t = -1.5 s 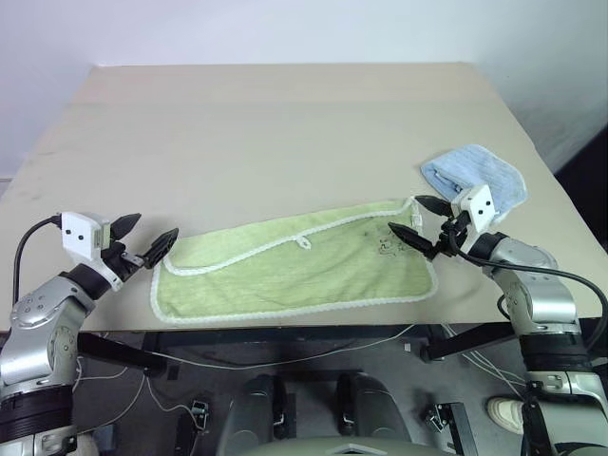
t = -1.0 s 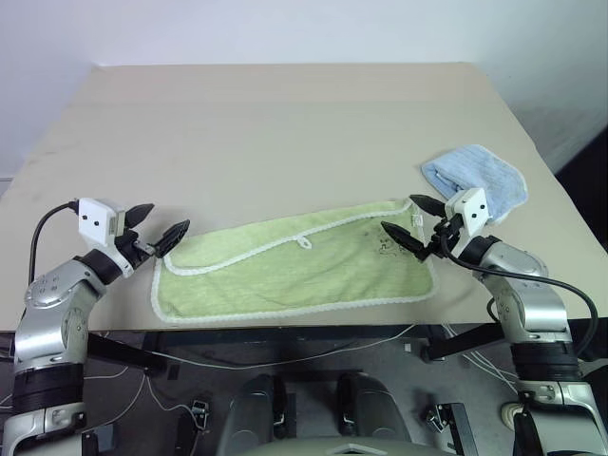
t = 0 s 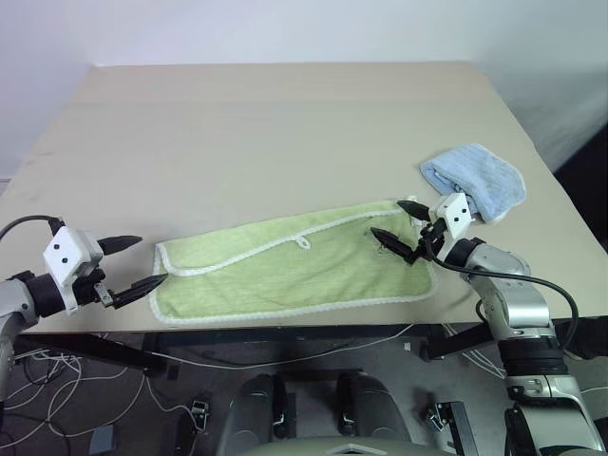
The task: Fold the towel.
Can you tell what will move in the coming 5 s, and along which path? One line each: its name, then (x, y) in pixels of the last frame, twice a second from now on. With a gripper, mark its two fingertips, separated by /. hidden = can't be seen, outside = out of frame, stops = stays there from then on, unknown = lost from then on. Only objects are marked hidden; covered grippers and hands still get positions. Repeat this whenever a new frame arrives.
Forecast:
green towel with white trim: (298, 264) (298, 264) (298, 264) (298, 264) (298, 264) (298, 264) (295, 234) (279, 140) (282, 226) (277, 223) (282, 220)
left gripper: (143, 238)/(169, 275) (163, 244)/(178, 274) (182, 251)/(186, 273) (187, 255)/(187, 263) (184, 250)/(185, 254) (188, 250)/(189, 254) (174, 207)/(176, 211) (118, 102)/(122, 107) (135, 244)/(136, 249) (132, 218)/(135, 224) (140, 209)/(154, 218)
right gripper: (396, 201)/(371, 228) (397, 203)/(370, 229) (397, 204)/(370, 230) (400, 194)/(378, 225) (406, 178)/(391, 216) (403, 193)/(399, 210) (410, 171)/(412, 177) (439, 96)/(440, 103) (433, 232)/(434, 238) (420, 199)/(420, 207) (413, 187)/(409, 202)

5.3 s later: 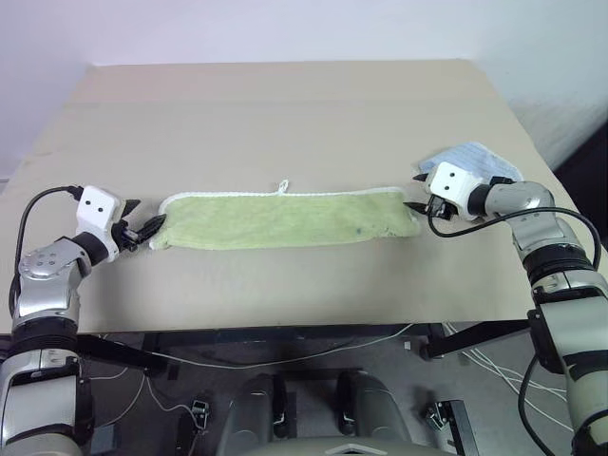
green towel with white trim: (284, 219) (284, 219) (284, 219) (284, 219) (286, 219) (316, 215) (316, 215) (299, 217) stops
left gripper: (141, 200)/(166, 215) (154, 199)/(183, 220) (167, 199)/(199, 226) (230, 217)/(254, 249) (237, 225)/(261, 257) (241, 230)/(265, 262) (244, 231)/(268, 263) (244, 234)/(269, 266) (239, 243)/(266, 266) (231, 253)/(259, 263) (222, 263)/(253, 259)
right gripper: (412, 178)/(403, 202) (408, 199)/(405, 215) (403, 219)/(408, 228) (384, 213)/(394, 237) (392, 211)/(398, 224) (428, 205)/(431, 212) (397, 203)/(399, 209) (339, 215)/(340, 219) (322, 219)/(323, 223) (321, 214)/(322, 219) (320, 210)/(322, 214)

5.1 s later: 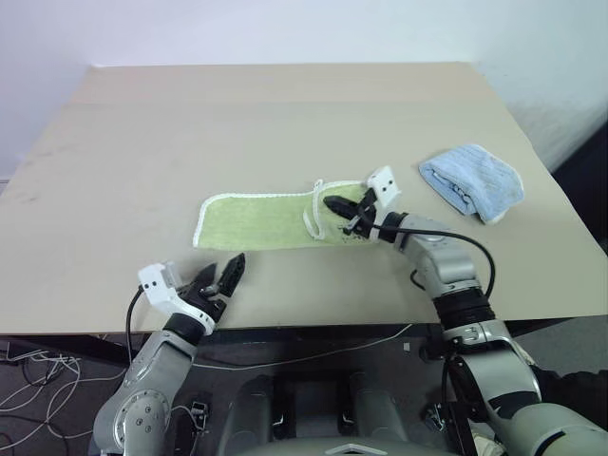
green towel with white trim: (295, 218) (298, 218) (301, 217) (283, 215) (265, 206) (283, 208) (290, 210) (292, 212) stops
left gripper: (217, 263)/(243, 253) (213, 236)/(226, 219) (213, 227)/(218, 217) (190, 220)/(192, 215) (195, 161)/(196, 156) (303, 191)/(304, 188) (306, 201)/(307, 198) (278, 199)/(279, 196) (264, 206)/(265, 202) (251, 203)/(253, 199) (257, 210)/(261, 205)
right gripper: (323, 199)/(325, 201) (331, 173)/(332, 177) (335, 171)/(336, 175) (339, 172)/(339, 176) (340, 170)/(341, 174) (344, 172)/(345, 175) (331, 178)/(332, 182) (314, 186)/(315, 189) (316, 200)/(317, 203) (332, 187)/(333, 191) (339, 184)/(339, 188)

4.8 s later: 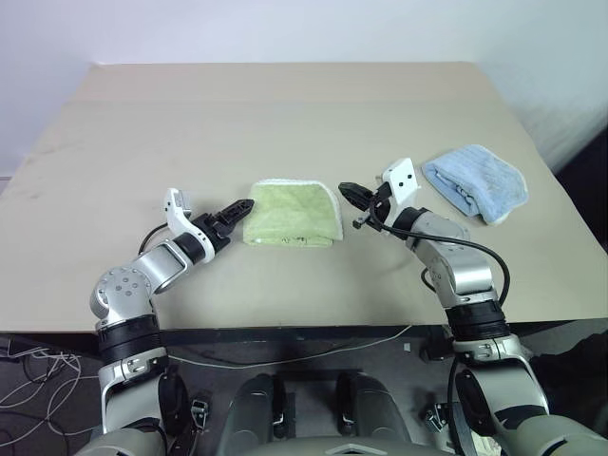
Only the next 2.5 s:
green towel with white trim: (293, 212) (300, 214) (308, 217) (257, 215) (169, 213) (81, 211)
left gripper: (250, 205)/(254, 199) (267, 218)/(271, 212) (284, 230)/(289, 225) (237, 231)/(240, 224) (152, 230)/(152, 222) (67, 230)/(64, 219)

